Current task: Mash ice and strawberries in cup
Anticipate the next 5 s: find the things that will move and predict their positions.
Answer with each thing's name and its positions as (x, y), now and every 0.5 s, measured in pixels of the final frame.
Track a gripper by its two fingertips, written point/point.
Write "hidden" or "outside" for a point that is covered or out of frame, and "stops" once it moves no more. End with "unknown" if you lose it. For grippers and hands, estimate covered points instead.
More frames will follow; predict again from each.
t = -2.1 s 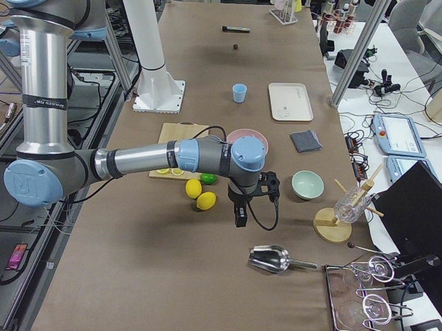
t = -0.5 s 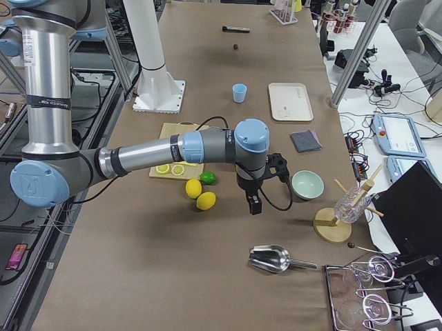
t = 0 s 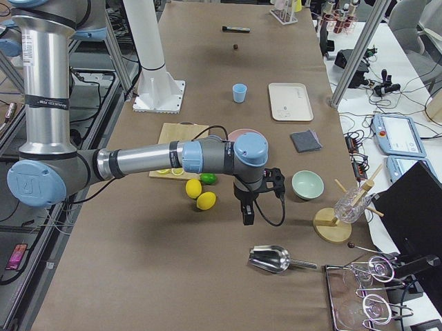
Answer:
robot's right gripper: (244, 196)/(248, 220) (240, 200)/(244, 224) (240, 201)/(243, 225) (238, 202)/(240, 226) (238, 201)/(240, 225) (238, 201)/(240, 226) (238, 201)/(241, 225) (240, 200)/(243, 224) (240, 199)/(243, 223) (252, 175)/(256, 198) (259, 148)/(262, 168)

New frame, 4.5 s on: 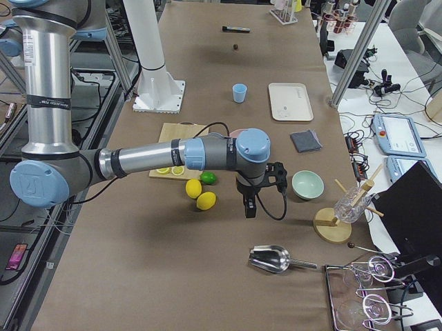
robot's right gripper: (253, 174)/(257, 196) (259, 147)/(262, 167) (256, 133)/(259, 150) (250, 133)/(254, 148) (249, 135)/(253, 150) (250, 138)/(254, 151) (250, 139)/(254, 153) (249, 141)/(252, 154) (248, 140)/(251, 154) (248, 144)/(249, 151) (248, 143)/(250, 151)

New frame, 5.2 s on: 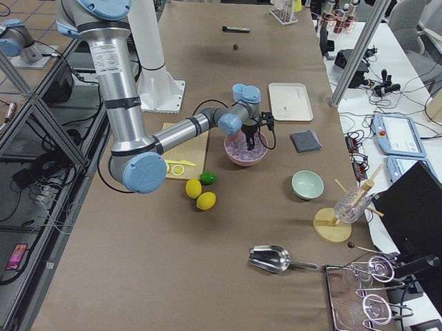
clear ice cube: (251, 150) (254, 144) (254, 121) (253, 97) (251, 91) (249, 86) (248, 86) (247, 87) hidden hidden hidden
robot's right gripper: (248, 142)/(250, 150) (252, 135)/(254, 143) (257, 121)/(258, 129) (252, 91)/(253, 99) (246, 81)/(248, 88) (246, 77)/(249, 84) (246, 80)/(249, 87) (245, 80)/(248, 87) (244, 81)/(246, 88) (242, 76)/(246, 89) (253, 81)/(255, 95)

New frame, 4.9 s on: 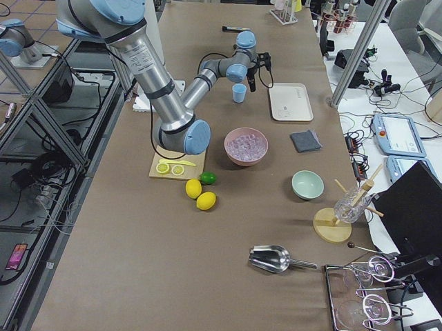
clear ice cube: (244, 141) (244, 141) (244, 141) (244, 141) (244, 141) (244, 141) (244, 141) (244, 141) (249, 122) (254, 100) (247, 89)
robot's right gripper: (251, 79)/(254, 93) (258, 94)/(261, 109) (250, 117)/(254, 132) (246, 125)/(250, 139) (243, 130)/(247, 141) (240, 133)/(245, 144) (239, 136)/(244, 146) (240, 139)/(242, 143) (242, 129)/(244, 133) (249, 101)/(251, 106) (246, 80)/(247, 84)

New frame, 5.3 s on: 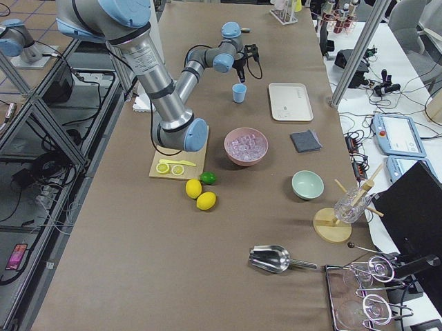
robot's left gripper: outside outside outside outside outside/(251, 6) (244, 18)/(244, 24) (239, 32)/(238, 38) (238, 39)/(237, 46) (236, 42)/(235, 49) (235, 44)/(234, 50) (235, 46)/(234, 49)
robot's right gripper: (242, 79)/(243, 82) (242, 83)/(243, 86) (242, 82)/(244, 88) (244, 74)/(246, 87) (256, 77)/(258, 91) (264, 90)/(267, 105) (266, 98)/(268, 114) stops

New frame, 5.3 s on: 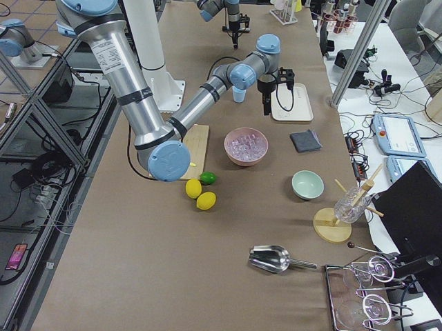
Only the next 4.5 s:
small dark red strawberry: (235, 47) (237, 52) (239, 57) hidden hidden hidden hidden hidden hidden hidden
robot's left gripper: (236, 45)/(236, 48) (245, 41)/(245, 43) (247, 57)/(247, 58) (239, 75)/(239, 77) (240, 82)/(241, 83) (239, 82)/(240, 85) (238, 74)/(240, 80) (241, 60)/(242, 65) (247, 41)/(247, 47) (257, 17)/(255, 24)
robot's right gripper: (265, 99)/(266, 114) (265, 98)/(266, 113) (265, 98)/(266, 114) (265, 99)/(267, 114) (265, 100)/(267, 115) (265, 101)/(266, 117) (273, 112)/(274, 127) (283, 136)/(288, 152) (284, 163)/(287, 182) (278, 194)/(282, 216)

